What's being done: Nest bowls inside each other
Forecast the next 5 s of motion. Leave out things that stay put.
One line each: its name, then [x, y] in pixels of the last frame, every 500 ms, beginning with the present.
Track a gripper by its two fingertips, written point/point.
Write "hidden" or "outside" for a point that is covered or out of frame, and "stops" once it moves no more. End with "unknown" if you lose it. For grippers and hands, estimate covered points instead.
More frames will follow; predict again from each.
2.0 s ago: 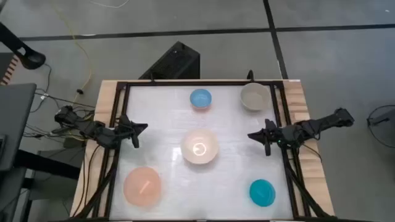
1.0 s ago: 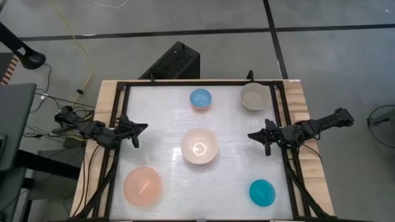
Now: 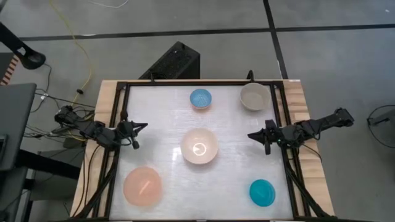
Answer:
robot's left gripper: [148, 125]/[148, 125] [150, 127]/[150, 127] [149, 124]/[149, 124] [148, 124]/[148, 124] [147, 121]/[147, 121] [147, 119]/[147, 119] [142, 112]/[143, 114] stops
robot's right gripper: [248, 136]/[248, 136] [248, 134]/[248, 134] [248, 134]/[248, 134] [248, 133]/[248, 133] [248, 132]/[248, 132] [247, 126]/[247, 125] [251, 113]/[251, 111] [219, 136]/[219, 133] [187, 168]/[186, 165] [167, 181]/[164, 174] [163, 194]/[158, 186]

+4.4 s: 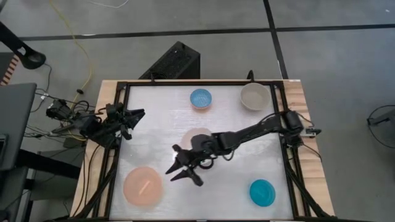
translucent peach bowl: [143, 186] [143, 186] [143, 186] [143, 186] [139, 187] [135, 189] [135, 189] [135, 189] [135, 191] [147, 196] [157, 194]
robot's left gripper: [144, 110]/[144, 112] [144, 110]/[144, 112] [144, 109]/[144, 112] [143, 108]/[144, 111] [143, 108]/[144, 111] [151, 136]/[150, 138] [140, 164]/[140, 165] [133, 175]/[133, 175] [147, 188]/[147, 188] [166, 189]/[166, 189] [174, 178]/[174, 178]
robot's right gripper: [170, 179]/[167, 174] [162, 192]/[157, 184] [164, 195]/[158, 188] [169, 190]/[163, 185] [164, 192]/[160, 186] [154, 185]/[151, 178] [152, 174]/[149, 167] [151, 173]/[149, 165] [151, 169]/[148, 162] [153, 167]/[150, 159] [164, 181]/[160, 174]

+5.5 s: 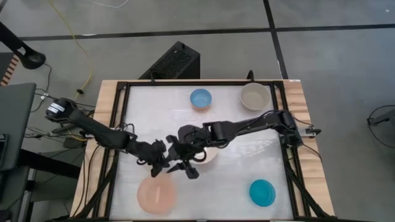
translucent peach bowl: [157, 194] [157, 194] [157, 194] [157, 194] [159, 184] [161, 175] [169, 161] [177, 147] [190, 137] [197, 144] [199, 146]
robot's left gripper: [170, 166]/[170, 166] [159, 144]/[159, 144] [156, 127]/[156, 127] [155, 126]/[155, 126] [155, 124]/[155, 124] [155, 124]/[155, 124] [154, 120]/[154, 120] [155, 117]/[155, 117] stops
robot's right gripper: [168, 175]/[165, 168] [172, 176]/[168, 170] [173, 196]/[170, 191] [176, 204]/[172, 199] [177, 201]/[173, 196] [171, 192]/[171, 192] [166, 188]/[166, 188] [177, 164]/[177, 164] [191, 156]/[191, 156] [195, 160]/[195, 160] [193, 164]/[193, 163]

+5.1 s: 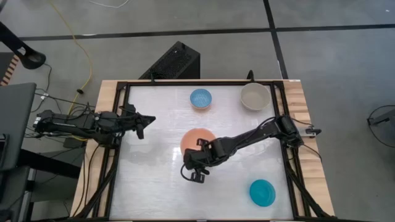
grey-beige bowl: [255, 97] [255, 97] [255, 97] [255, 97] [255, 97] [255, 97] [255, 97] [255, 97] [253, 98] [239, 101] [218, 116]
robot's right gripper: [192, 164]/[193, 163] [193, 161]/[195, 153] [221, 147]/[224, 140] [240, 134]/[244, 129] [251, 122]/[256, 119] [254, 118]/[260, 113] [249, 114]/[254, 109] [248, 112]/[252, 107] [245, 112]/[246, 111] [229, 107]/[229, 107] [214, 125]/[214, 125]

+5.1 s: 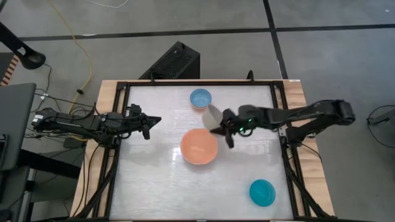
grey-beige bowl: [214, 120] [202, 138] [201, 143] [203, 145] [204, 146] [204, 146] [203, 148] stops
robot's right gripper: [210, 132]/[210, 132] [196, 156]/[196, 156] [196, 161]/[196, 159] [197, 163]/[198, 154] [198, 165]/[199, 156] [199, 166]/[201, 156] [198, 166]/[201, 157] [197, 164]/[198, 160] [195, 161]/[197, 155] [194, 129]/[197, 123] [199, 113]/[201, 107]

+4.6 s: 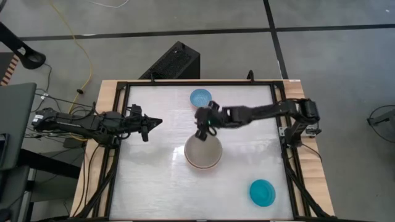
small blue and orange bowl: [201, 99] [201, 99] [201, 99] [203, 98] [206, 100] [203, 112] [198, 125] [199, 136] [201, 146] [203, 150] [204, 149]
robot's right gripper: [195, 123]/[198, 117] [201, 113]/[202, 107] [204, 113]/[205, 108] [203, 111]/[204, 106] [204, 111]/[204, 111] [196, 114]/[196, 114] [197, 130]/[197, 130] [200, 155]/[200, 155] [202, 166]/[202, 164] [200, 165]/[201, 155] [228, 178]/[229, 170]

